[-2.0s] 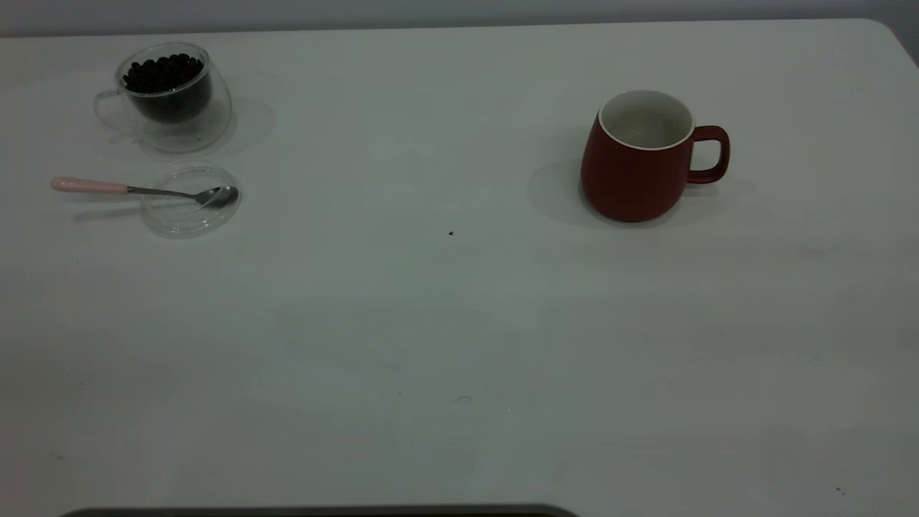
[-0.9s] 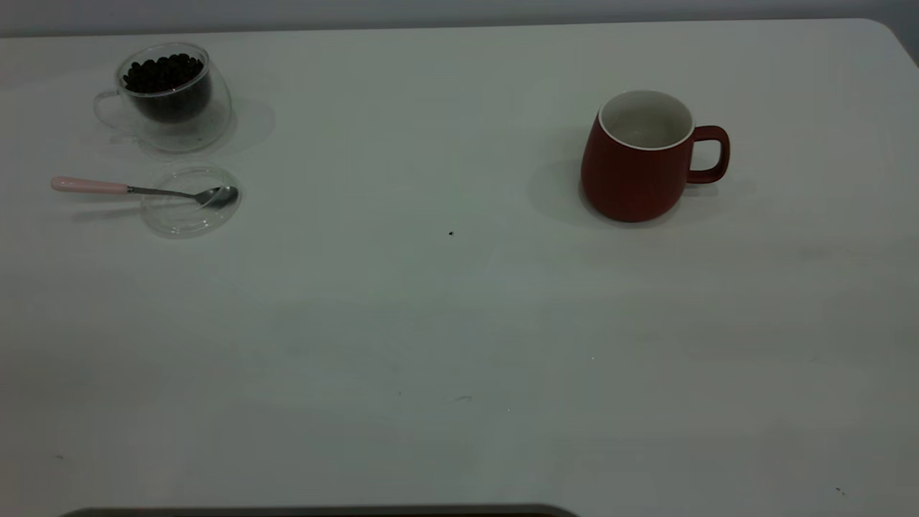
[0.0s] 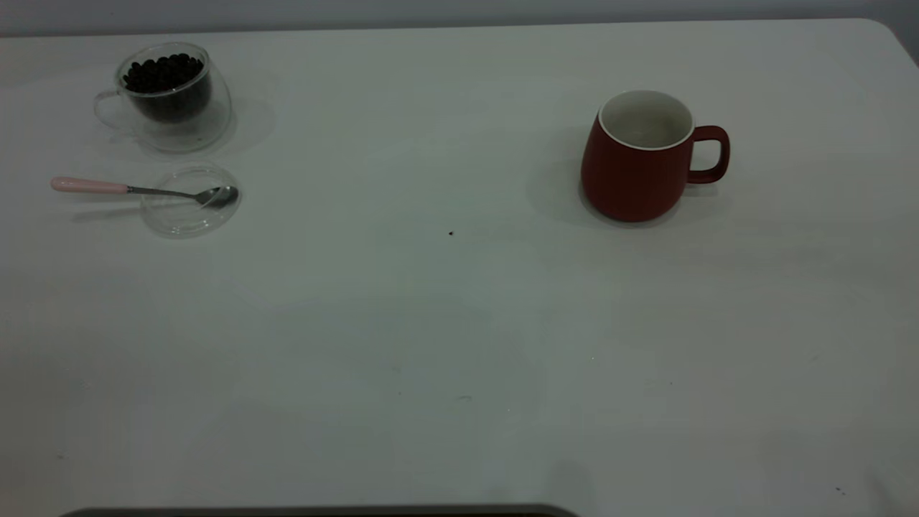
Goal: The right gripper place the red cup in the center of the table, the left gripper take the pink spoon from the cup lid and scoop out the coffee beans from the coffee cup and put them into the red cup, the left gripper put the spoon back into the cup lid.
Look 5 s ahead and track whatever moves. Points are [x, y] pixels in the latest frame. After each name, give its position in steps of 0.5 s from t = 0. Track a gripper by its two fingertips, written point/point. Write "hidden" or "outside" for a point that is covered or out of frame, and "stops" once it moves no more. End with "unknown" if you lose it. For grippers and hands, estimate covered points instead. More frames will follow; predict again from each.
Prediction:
red cup: [645, 155] [645, 155] [645, 155] [645, 155] [624, 154] [537, 148] [445, 155] stops
right gripper: outside [896, 85]/[886, 56] [765, 138]/[772, 87] [717, 168]/[724, 118] [670, 184]/[676, 139] [578, 168]/[583, 131] [484, 175]/[490, 135] [542, 65]/[538, 49] [850, 23]/[847, 6] outside outside

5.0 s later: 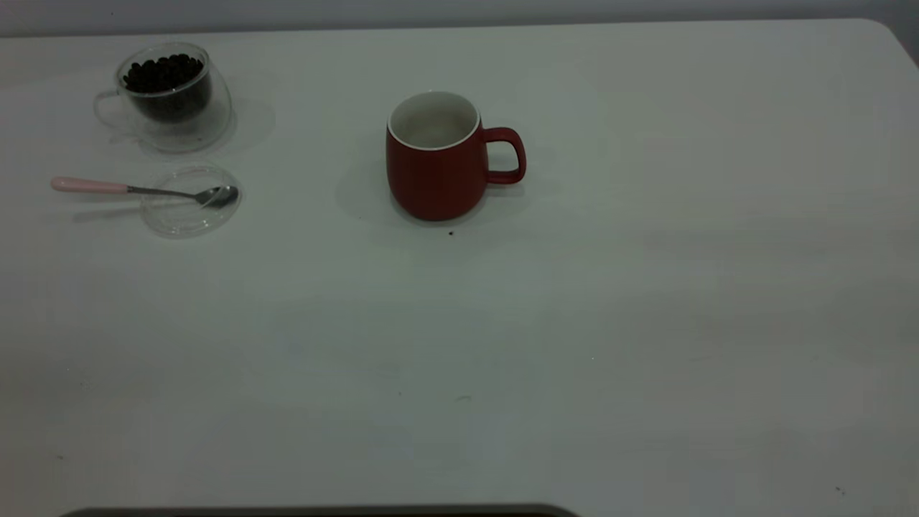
left gripper: outside outside outside outside outside outside outside [21, 122]/[0, 145] [49, 167]/[9, 191] [81, 182]/[51, 208] [100, 176]/[75, 204]

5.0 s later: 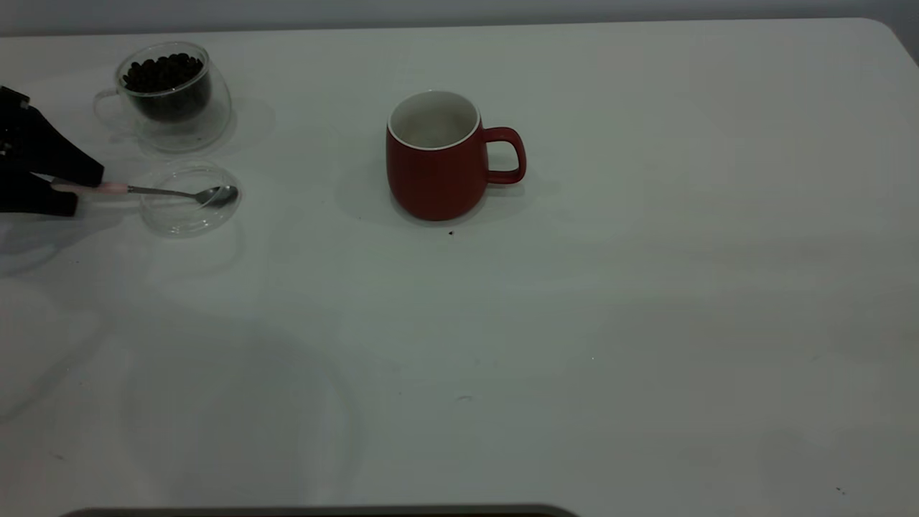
pink-handled spoon: [145, 190] [145, 190] [149, 188] [143, 170] [132, 131] [120, 62] [103, 34] [83, 39] [87, 55] [93, 71] [92, 66]
left gripper: [99, 177]/[73, 204] [109, 174]/[89, 203] [111, 176]/[98, 197] [100, 155]/[90, 171] [85, 113]/[77, 128] [69, 46]/[64, 60] [53, 18]/[48, 33] [38, 23]/[32, 39] [47, 41]/[41, 57] [56, 59]/[52, 76] [53, 55]/[50, 73]

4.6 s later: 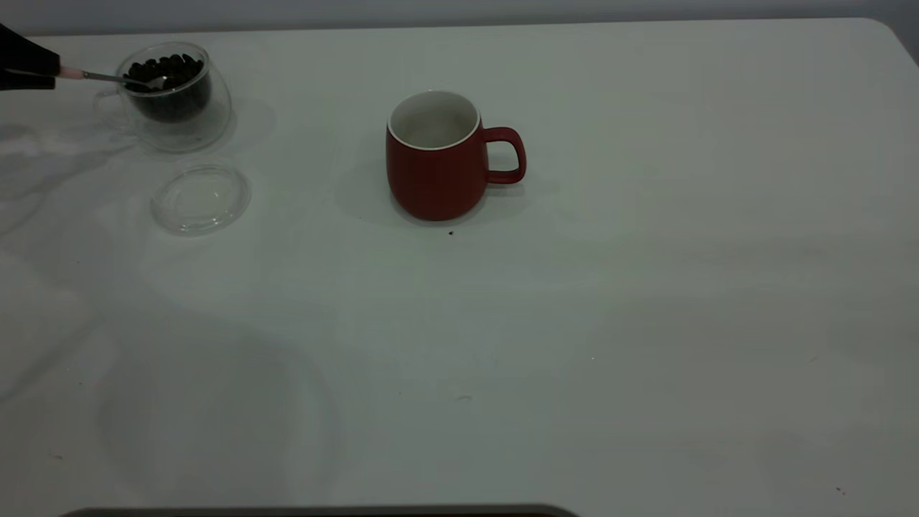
pink-handled spoon: [95, 76] [91, 62] [87, 49] [83, 35] [173, 33] [270, 36] [350, 60] [370, 95] [370, 98] hidden hidden
left gripper: [59, 65]/[55, 82] [51, 52]/[49, 70] [44, 39]/[43, 57] [36, 26]/[38, 45] [129, 22]/[129, 40] [228, 23]/[225, 41] [308, 42]/[302, 62] [329, 77]/[323, 94] [328, 81]/[323, 94] outside outside

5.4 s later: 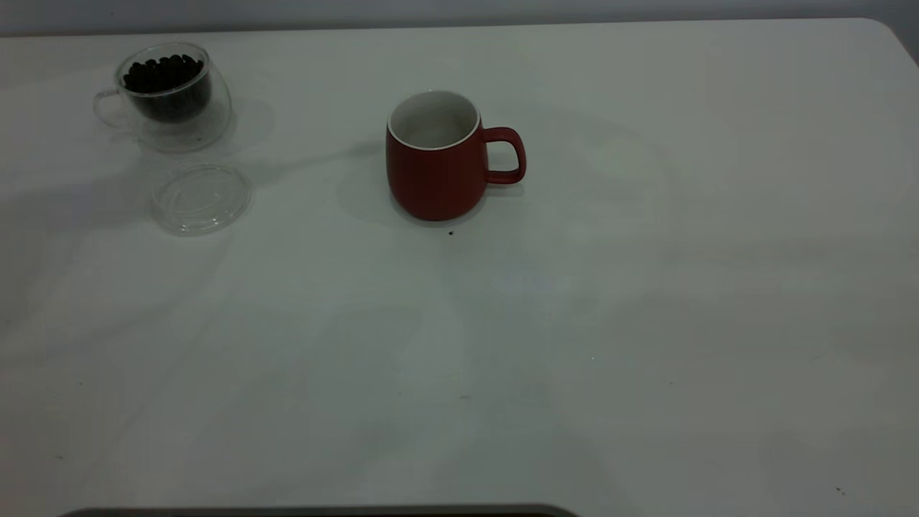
pink-handled spoon: hidden [143, 21] [121, 139] [130, 165] [144, 173] [155, 181] [158, 186] [161, 190] stops
left gripper: outside outside [73, 136]/[63, 154] [89, 150]/[79, 167] [107, 165]/[98, 183] [121, 177]/[112, 194] outside outside outside outside outside

